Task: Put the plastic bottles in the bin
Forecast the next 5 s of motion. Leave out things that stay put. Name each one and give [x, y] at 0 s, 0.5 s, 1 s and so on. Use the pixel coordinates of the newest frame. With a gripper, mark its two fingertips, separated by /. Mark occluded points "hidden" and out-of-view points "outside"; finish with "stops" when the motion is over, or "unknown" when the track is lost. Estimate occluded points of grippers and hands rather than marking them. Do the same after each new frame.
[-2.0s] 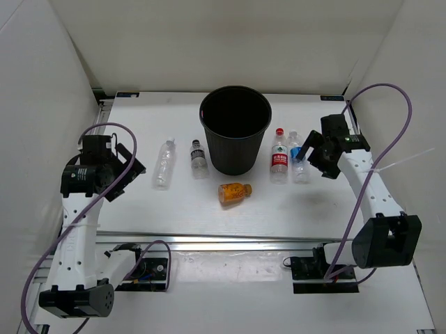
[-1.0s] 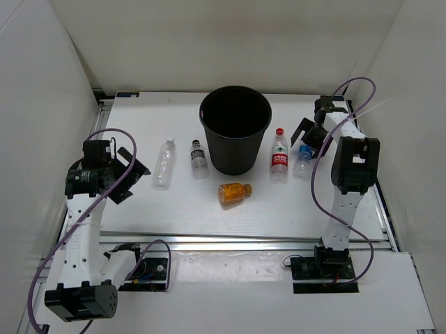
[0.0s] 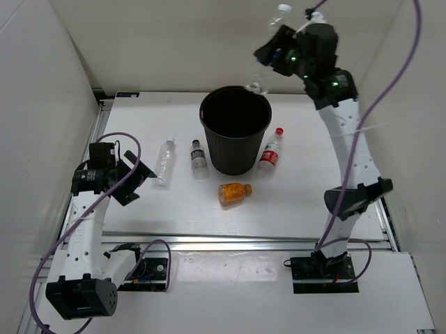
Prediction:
clear bottle with blue label: [270, 50] hidden [237, 136] [237, 136] [237, 136] [237, 136] [237, 136] hidden hidden hidden hidden
bottle with red label and cap: [270, 153] [267, 152] [266, 152] [269, 152] [268, 163] [299, 106] [261, 84] [241, 113] stops
clear bottle with white cap: [164, 164] [164, 164] [164, 164] [164, 164] [164, 164] [164, 164] [164, 164] [164, 164] [163, 164] [162, 163] [178, 118]
robot's left gripper: [138, 195]/[155, 176] [142, 199]/[158, 181] [145, 200]/[161, 182] [146, 204]/[161, 185] [147, 207]/[162, 187] [142, 199]/[158, 179] [141, 199]/[157, 180] [134, 180]/[151, 163] [150, 166]/[169, 156] [156, 171]/[167, 165] [173, 111]/[184, 101]
robot's right gripper: [256, 53]/[270, 59] [290, 73]/[310, 88] [283, 131]/[297, 146] [259, 135]/[273, 148] [262, 148]/[271, 156] [301, 104]/[313, 113] [241, 77]/[262, 88] [283, 102]/[305, 114] [271, 125]/[291, 136] [273, 128]/[294, 138] [277, 126]/[297, 137]

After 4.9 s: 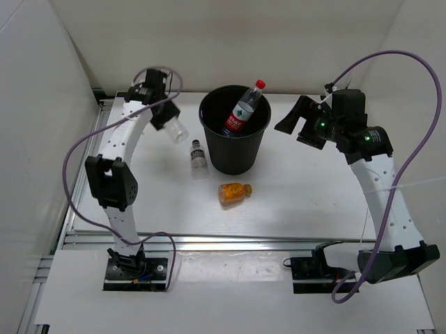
bottle with red label and cap: [241, 113] [246, 111] [247, 115] [245, 127] [245, 134] stops
clear bottle with white cap: [169, 121] [225, 100] [224, 110] [228, 115] [233, 118] [236, 118] stops
small bottle with black label: [199, 159] [199, 159] [199, 159] [199, 159] [200, 159] [202, 154] [190, 90] [219, 106] [220, 110] stops
robot's left gripper: [165, 127]/[176, 118] [218, 98]/[238, 92] [161, 129]/[185, 118] [169, 155]/[186, 143] [187, 154]/[202, 143] [196, 161]/[205, 154] [167, 88]/[179, 80] [211, 98]/[232, 92] [131, 117]/[155, 104] [127, 164]/[151, 150] [123, 173]/[147, 159]
robot's right gripper: [277, 126]/[297, 137] [278, 123]/[299, 134] [285, 144]/[304, 157] [282, 148]/[299, 162] [282, 147]/[299, 160] [284, 149]/[302, 162] [281, 150]/[298, 164] [281, 151]/[298, 165] [274, 179]/[285, 199] [249, 190]/[257, 213] [232, 179]/[240, 201]

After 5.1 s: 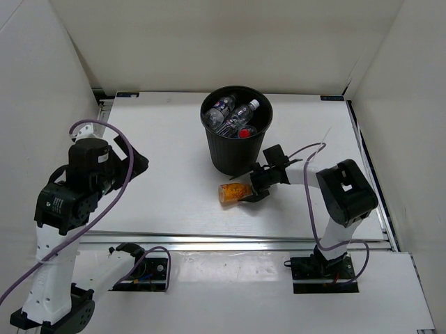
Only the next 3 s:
orange bottle: [234, 193] [237, 198] [242, 202] [250, 206] [254, 208] [260, 129] [244, 113]
robot's left gripper: [122, 174]/[146, 159] [117, 180]/[140, 164] [125, 178]/[149, 164] [122, 184]/[146, 169] [118, 190]/[142, 175] [120, 190]/[143, 175] [125, 188]/[149, 174]
robot's right gripper: [231, 180]/[238, 199] [241, 193]/[244, 198] [236, 181]/[253, 199] [237, 200]/[255, 216] [241, 209]/[254, 220] [245, 134]/[258, 147] [230, 109]/[249, 123]

